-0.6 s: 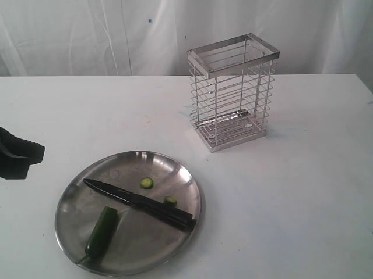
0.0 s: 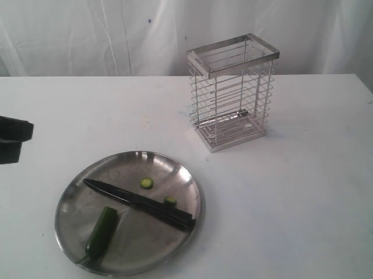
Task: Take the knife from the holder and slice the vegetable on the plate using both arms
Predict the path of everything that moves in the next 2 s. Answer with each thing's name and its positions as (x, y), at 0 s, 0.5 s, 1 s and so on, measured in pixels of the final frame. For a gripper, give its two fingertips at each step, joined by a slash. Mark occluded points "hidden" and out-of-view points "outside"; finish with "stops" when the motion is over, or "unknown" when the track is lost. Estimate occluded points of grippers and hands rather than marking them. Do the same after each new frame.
robot's left gripper: (28, 130)/(30, 130) outside outside stops

